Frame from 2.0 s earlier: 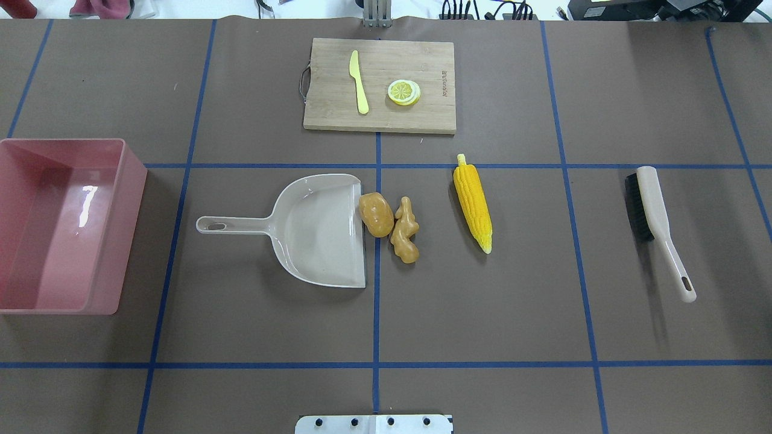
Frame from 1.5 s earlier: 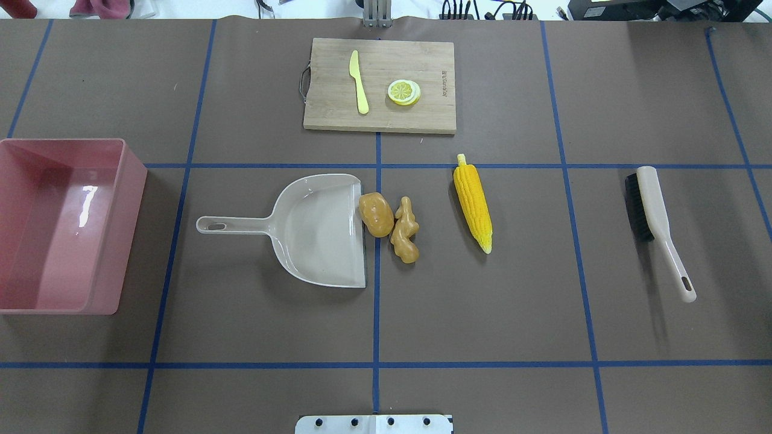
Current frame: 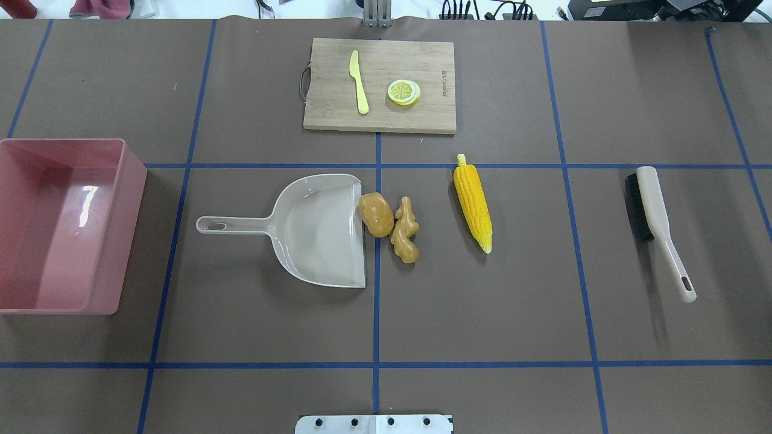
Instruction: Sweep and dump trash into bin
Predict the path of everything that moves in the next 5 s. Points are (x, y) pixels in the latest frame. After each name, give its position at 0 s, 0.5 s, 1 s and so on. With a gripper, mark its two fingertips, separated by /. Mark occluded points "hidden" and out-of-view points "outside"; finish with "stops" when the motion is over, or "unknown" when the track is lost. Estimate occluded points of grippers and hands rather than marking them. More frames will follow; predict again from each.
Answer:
robot's left gripper: outside outside outside outside outside outside outside outside outside/(6, 191) (125, 151)/(151, 188) (189, 176)/(206, 220)
robot's right gripper: outside outside outside outside outside outside (760, 201)/outside (692, 230)/(738, 224) (651, 252)/(695, 246) (649, 263)/(693, 257) (649, 267)/(690, 263)

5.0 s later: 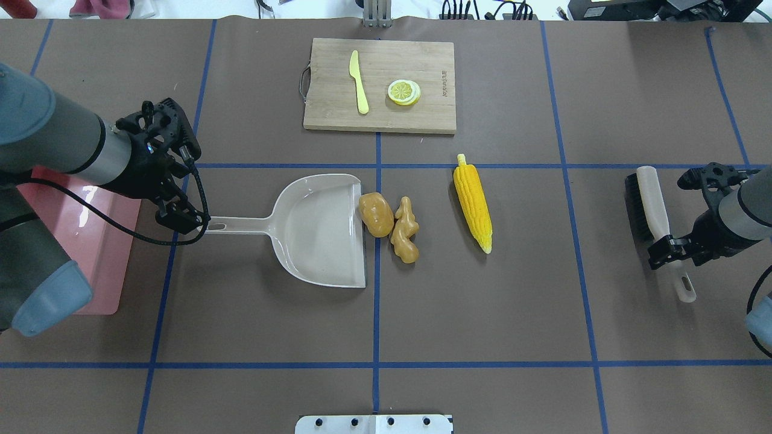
white brush with black bristles: (656, 224) (656, 224) (651, 220) (628, 204) (606, 187) (573, 177) (538, 176) (503, 196) (477, 215) (453, 228) (427, 241)
yellow corn cob: (473, 204) (473, 204) (473, 204) (473, 204) (473, 204) (473, 204) (473, 204) (473, 204) (453, 213) (426, 225) (400, 235)
brown potato: (375, 215) (375, 215) (375, 215) (375, 215) (375, 215) (375, 215) (375, 215) (375, 215) (372, 215) (368, 215) (358, 213)
tan ginger root: (405, 230) (405, 230) (405, 230) (405, 230) (405, 230) (405, 230) (405, 230) (405, 230) (399, 232) (391, 236) (376, 242)
robot's left gripper: (185, 175)/(203, 218) (200, 182)/(200, 232) (191, 193)/(189, 242) (209, 191)/(210, 238) (220, 198)/(220, 243) (235, 213)/(234, 258) (235, 218)/(235, 260) (240, 217)/(239, 258) stops
robot's right gripper: (649, 266)/(690, 263) (655, 268)/(678, 267) (656, 266)/(669, 265) (640, 249)/(653, 248) (612, 234)/(626, 231) (591, 224)/(605, 218) (555, 211)/(568, 205) (514, 226)/(527, 221) (483, 258)/(496, 253) (454, 271)/(467, 267) (429, 284)/(442, 280)

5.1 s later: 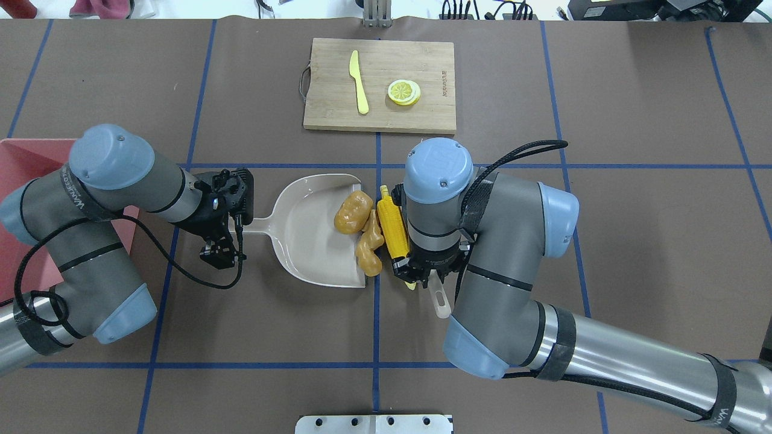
white dustpan: (306, 229) (305, 229) (295, 230) (283, 230) stops
white brush with black bristles: (421, 244) (390, 251) (356, 254) (331, 248) (328, 248) (335, 248) (348, 248) (367, 246) (389, 242) (406, 234) (418, 231)
yellow corn cob: (396, 236) (366, 243) (332, 249) (313, 251) (311, 251) (314, 251) (318, 251) (318, 251) (318, 251) (318, 251) (334, 231)
brown potato: (353, 212) (326, 199) (299, 204) (285, 204) stops
tan ginger root: (370, 245) (343, 256) (309, 258) (290, 258) (289, 258) (290, 258) (292, 258) (292, 258) (292, 258) (292, 258) (302, 254)
robot's left gripper: (243, 214)/(242, 257) (242, 214)/(242, 257) (242, 214)/(242, 257) (242, 214)/(242, 257) (240, 213)/(240, 255) (232, 207)/(232, 250) (226, 201)/(226, 243) (226, 201)/(226, 242) (221, 203)/(219, 246) (217, 203)/(214, 244) (215, 213)/(213, 230)
robot's right gripper: (424, 286)/(437, 282) (394, 295)/(408, 292) (353, 300)/(367, 298) (323, 295)/(337, 294) (319, 294)/(334, 294) (325, 294)/(340, 294) (341, 295)/(355, 294) (360, 291)/(374, 291) (384, 289)/(399, 288) (402, 277)/(416, 277) (412, 276)/(426, 275)

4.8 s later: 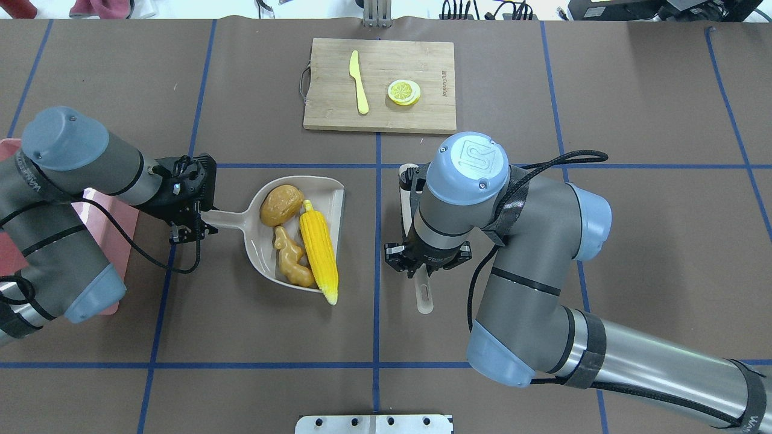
white brush with black bristles: (414, 231) (425, 231) (439, 229) (456, 216) (445, 210) (412, 222) (383, 233) (357, 241) (347, 241) stops
yellow corn cob: (318, 251) (359, 200) (368, 186) (368, 186) (368, 186) (356, 188) (332, 195) (314, 199) (310, 198) stops
tan ginger root: (292, 258) (318, 247) (322, 245) (322, 245) (321, 245) (320, 245) (319, 245) (315, 246) (308, 247) (305, 249) (302, 251)
robot's right gripper: (408, 275)/(423, 275) (418, 276)/(433, 276) (431, 274)/(445, 273) (455, 258)/(469, 257) (446, 251)/(460, 249) (413, 265)/(426, 262) (377, 282)/(390, 279) (355, 287)/(368, 285) (343, 288)/(356, 286) stops

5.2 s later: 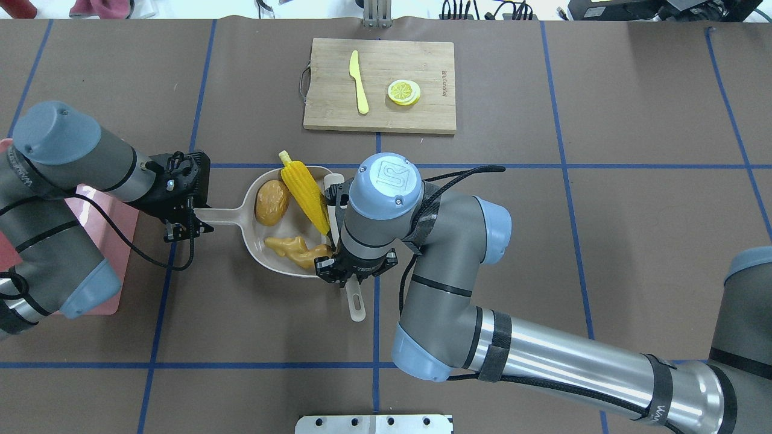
white dustpan: (277, 221) (277, 221) (276, 221) (275, 221) (275, 221) (275, 220) (276, 211) (264, 191) (179, 169) (78, 161) (22, 203)
white brush with black bristles: (340, 239) (336, 230) (331, 222) (339, 212) (367, 200) (396, 188) (429, 182) (493, 177) (564, 187) (621, 181) (655, 196)
yellow corn cob: (306, 195) (303, 198) (299, 200) (297, 202) (298, 203) (299, 203) (300, 194) (284, 172) (200, 150) (96, 138) (32, 181)
brown potato: (271, 203) (270, 206) (268, 209) (267, 211) (267, 211) (268, 211) (267, 203) (250, 186) (165, 171) (61, 166) hidden
tan ginger root: (300, 252) (298, 254) (296, 256) (295, 257) (296, 256) (297, 255) (299, 248) (287, 229) (211, 207) (117, 193) (56, 233)
robot's left gripper: (211, 214)/(210, 230) (209, 215)/(208, 231) (208, 216)/(207, 231) (207, 216)/(206, 231) (207, 216)/(206, 232) (209, 217)/(208, 233) (213, 213)/(212, 229) (193, 200)/(194, 217) (108, 195)/(112, 211) outside/(4, 217) outside
robot's right gripper: (339, 285)/(353, 283) (318, 282)/(332, 280) (308, 272)/(322, 272) (329, 260)/(343, 260) (351, 249)/(365, 250) (385, 234)/(399, 235) (415, 228)/(429, 229) (481, 228)/(496, 228) (558, 241)/(574, 242) (614, 236)/(630, 237) (659, 248)/(675, 249)

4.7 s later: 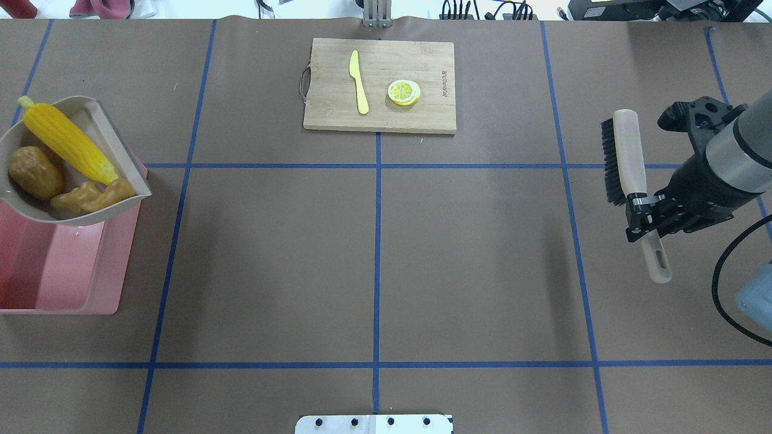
white dustpan: (52, 164) (7, 221) (0, 243) (0, 246) (0, 233) (0, 234) (0, 244) (0, 248) (2, 203) (64, 174) (150, 199)
white brush with black bristles: (632, 184) (665, 202) (691, 219) (705, 227) (703, 225) (696, 226) stops
yellow corn cob: (70, 141) (14, 200) hidden hidden (0, 213) (35, 203) (71, 185) (79, 174) (78, 177) hidden hidden
brown potato: (36, 172) hidden hidden hidden hidden hidden hidden (99, 198) (100, 199) hidden hidden
tan ginger root: (93, 198) (38, 250) (12, 261) (0, 258) (0, 247) (8, 239) (44, 247) (88, 267) (88, 266) (88, 266) hidden
robot's left gripper: outside outside outside outside outside outside outside outside outside outside (130, 187)/(127, 206)
robot's right gripper: (628, 239)/(644, 239) (667, 252)/(683, 253) (698, 271)/(713, 271) (712, 274)/(727, 273) (708, 269)/(723, 268) (699, 267)/(725, 266) (692, 263)/(727, 261) (709, 189)/(757, 188) outside outside outside

